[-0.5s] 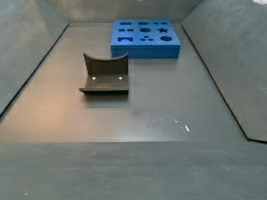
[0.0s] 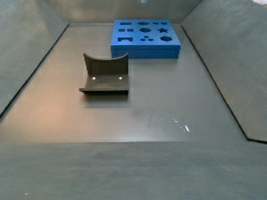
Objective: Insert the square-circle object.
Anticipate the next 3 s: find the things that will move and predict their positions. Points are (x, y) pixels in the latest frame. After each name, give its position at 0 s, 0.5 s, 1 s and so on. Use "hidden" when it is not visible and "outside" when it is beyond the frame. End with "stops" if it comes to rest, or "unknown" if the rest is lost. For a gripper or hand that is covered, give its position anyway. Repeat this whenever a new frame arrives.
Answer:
light blue two-pronged peg: (144, 1) (144, 1) (145, 2) (147, 3) (154, 5) (161, 7) (162, 9)

